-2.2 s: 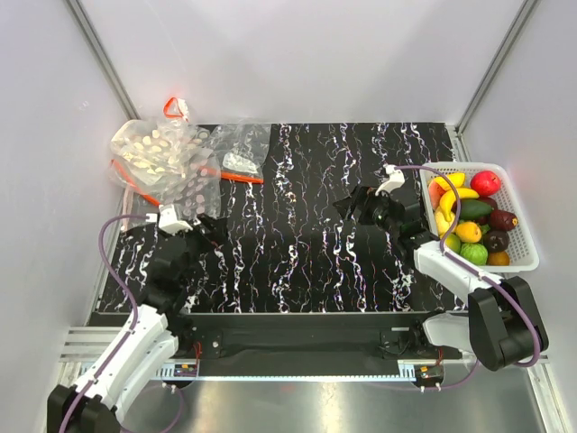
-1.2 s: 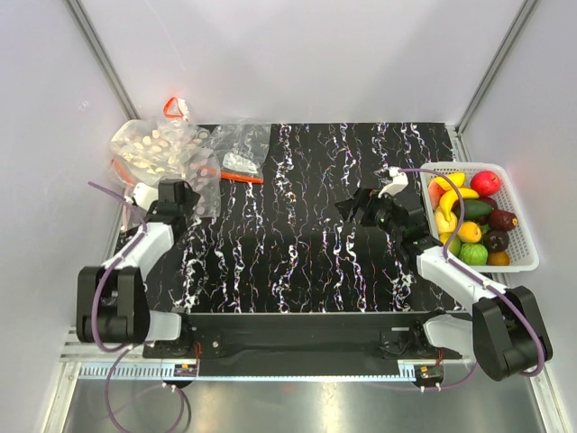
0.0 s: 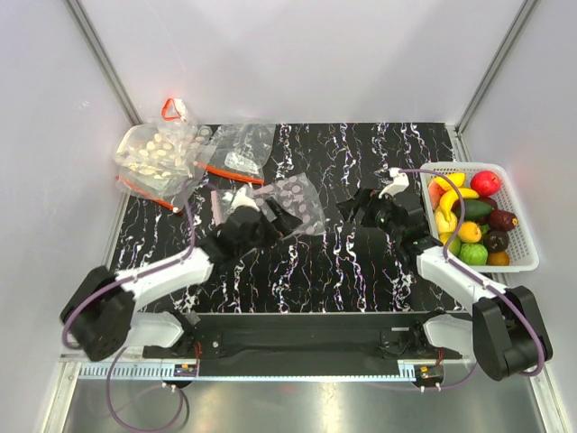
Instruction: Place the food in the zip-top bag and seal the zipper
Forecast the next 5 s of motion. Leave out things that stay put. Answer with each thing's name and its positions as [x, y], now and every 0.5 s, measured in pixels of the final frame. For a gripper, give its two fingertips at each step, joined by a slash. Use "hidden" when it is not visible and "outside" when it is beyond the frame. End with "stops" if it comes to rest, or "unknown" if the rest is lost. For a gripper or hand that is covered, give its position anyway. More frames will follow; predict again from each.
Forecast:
clear zip-top bag with pink dots: [270, 210] [274, 213] [271, 213] [271, 197] [280, 191] [282, 190] [282, 190] [281, 192] [281, 193] [283, 199] [281, 205]
robot's left gripper: [278, 233]/[299, 220] [251, 226]/[279, 221] [218, 237]/[245, 226] [215, 238]/[243, 229] [214, 238]/[243, 231] [195, 240]/[221, 226] [192, 245]/[213, 229] [193, 244]/[214, 228] [205, 241]/[224, 228] [227, 233]/[246, 229] [230, 234]/[245, 231]
robot's right gripper: [338, 204]/[361, 205] [329, 210]/[350, 211] [320, 219]/[327, 219] [324, 182]/[324, 182] [321, 160]/[345, 160] [274, 220]/[289, 209] [252, 222]/[269, 206] [257, 225]/[262, 220] [263, 219]/[263, 219] [263, 228]/[263, 228] [258, 224]/[258, 224]

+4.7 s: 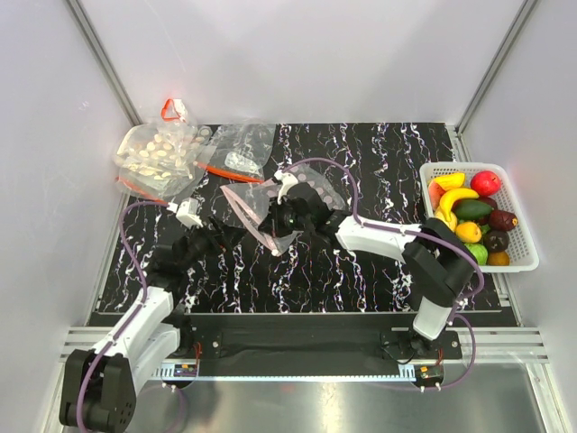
clear zip-top bag with pink dots: [282, 204] [280, 206] [271, 216] [263, 222] [233, 212] [217, 211] [225, 220] [235, 224] [247, 214] [268, 216] [272, 218]
robot's left gripper: [229, 233]/[246, 230] [230, 233]/[245, 230] [232, 231]/[242, 229] [236, 229]/[236, 229] [231, 208]/[231, 208] [216, 201]/[216, 201] [229, 214]/[229, 214] [242, 216]/[242, 216] [248, 209]/[248, 209] [268, 211]/[268, 211] [285, 219]/[288, 220]
robot's right gripper: [260, 228]/[260, 228] [258, 227]/[258, 227] [253, 237]/[253, 237] [250, 248]/[264, 238] [261, 231]/[274, 221] [261, 227]/[273, 221] [265, 226]/[283, 217] [250, 223]/[267, 214] [262, 220]/[264, 219] [308, 232]/[311, 232] [316, 237]/[316, 237]

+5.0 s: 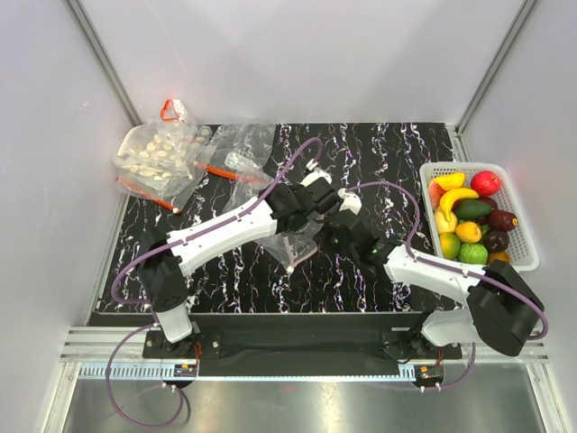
clear zip-top bag with pink dots: [272, 218] [271, 219] [269, 219] [270, 219] [274, 221] [280, 222] [282, 222] [288, 222] [293, 223] [301, 215] [296, 204]
yellow banana: [453, 198] [453, 198] [453, 198] [453, 198] [453, 198] [453, 198] hidden hidden [454, 195] [420, 183] [363, 214]
robot's left gripper: [285, 218]/[289, 221] [284, 223]/[295, 229] [284, 230]/[284, 230] [291, 221]/[291, 221] [298, 221]/[298, 221] [300, 223]/[300, 223] [303, 222]/[303, 222] [306, 223]/[306, 223] [308, 222]/[308, 222] [314, 213]/[314, 213] [307, 200]/[307, 200]
robot's right gripper: [316, 237]/[316, 237] [313, 235]/[313, 235] [314, 238]/[314, 238] [317, 236]/[319, 236] [325, 232]/[341, 233] [378, 208]/[394, 214] [421, 192]/[447, 207] [436, 200]/[457, 213] [449, 195]/[460, 203] [412, 185]/[423, 190] [361, 222]/[367, 222]

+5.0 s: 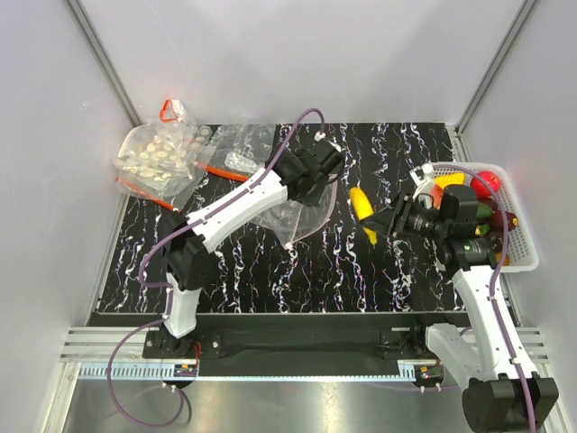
clear zip-top bag with pink dots: [296, 204] [297, 205] [298, 209] [305, 213] [315, 205] [320, 209] [308, 218] [302, 212] stops
yellow banana: [363, 214] [341, 220] [335, 214] [335, 202] [340, 203] [341, 203] [281, 225] [270, 217] stops
robot's left gripper: [307, 200]/[307, 200] [310, 203]/[310, 203] [311, 203]/[311, 203] [323, 207]/[323, 207] [325, 206]/[325, 206] [335, 210]/[335, 210] [329, 206]/[329, 206] [321, 202]/[321, 202] stops
robot's right gripper: [360, 222]/[366, 223] [342, 232]/[346, 231] [335, 219]/[339, 221] [334, 200]/[336, 206] [338, 200]/[339, 208] [336, 195]/[339, 208] [340, 201]/[347, 213] [382, 193]/[399, 202] [448, 187]/[468, 211] [474, 190]/[490, 217] [470, 202]/[479, 220]

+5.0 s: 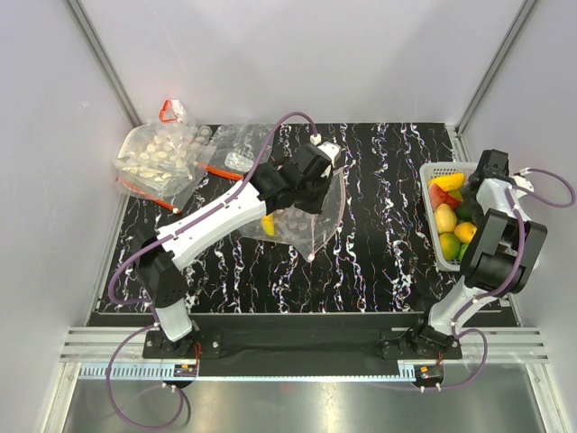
yellow banana: [270, 217] [270, 217] [271, 215] [271, 213] [283, 217] [281, 217] [279, 219] [275, 221] [275, 221] [275, 221] [283, 221]
dark green avocado: [473, 210] [467, 188] [373, 197] [333, 206] [331, 209] [288, 231] [285, 232] [282, 235] [282, 235] [282, 235] [289, 235]
robot's left gripper: [320, 206]/[320, 206] [318, 204]/[318, 204] [321, 199]/[321, 199] [320, 201]/[320, 201] [317, 194]/[317, 194] [317, 196]/[317, 196] [315, 201]/[315, 201] [309, 209]/[309, 209] [314, 206]/[314, 206] stops
robot's right gripper: [469, 201]/[479, 221] [468, 178]/[480, 195] [365, 190]/[381, 193] [325, 200]/[342, 199] [320, 196]/[344, 196] [357, 176]/[381, 181] [454, 189]/[479, 212] [430, 198]/[452, 219] [436, 199]/[458, 219] [434, 208]/[456, 228] [443, 203]/[461, 220]

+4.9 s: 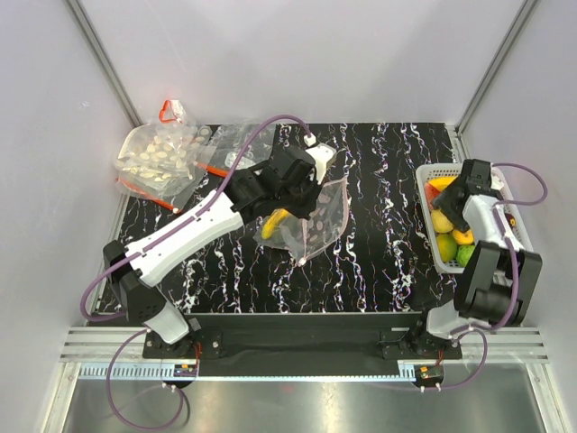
clear zip-top bag with pink dots: [306, 220] [324, 210] [329, 202] [320, 198] [311, 197] [299, 196] [290, 198] stops
yellow banana: [275, 221] [313, 222] [327, 210] [321, 202] [311, 207] [284, 208] [267, 210] [274, 211] [277, 206] [281, 204] [282, 204]
dark green avocado: [282, 235] [315, 235] [326, 224] [317, 217] [308, 221] [289, 220] [275, 223] [280, 225] [281, 223] [285, 218] [288, 216]
pale yellow pear-like fruit: [442, 219] [424, 194] [393, 184] [351, 184] [325, 179] [309, 187] [294, 205] [293, 210] [293, 209] [291, 213] [290, 215]
robot's left gripper: [315, 207]/[315, 207] [322, 190]/[322, 190] [320, 185]/[320, 185] [312, 180]/[312, 180] [294, 181]/[294, 181] [291, 170]/[291, 170] [286, 179]/[286, 179] stops
robot's right gripper: [438, 209]/[456, 225] [436, 179]/[456, 194] [376, 185]/[393, 189] [358, 179]/[371, 179] [316, 179]/[333, 180] [309, 171]/[327, 173] [311, 174]/[334, 177] [380, 167]/[404, 176] [439, 183]/[462, 206] [459, 208]/[478, 233] [461, 213]/[477, 239]

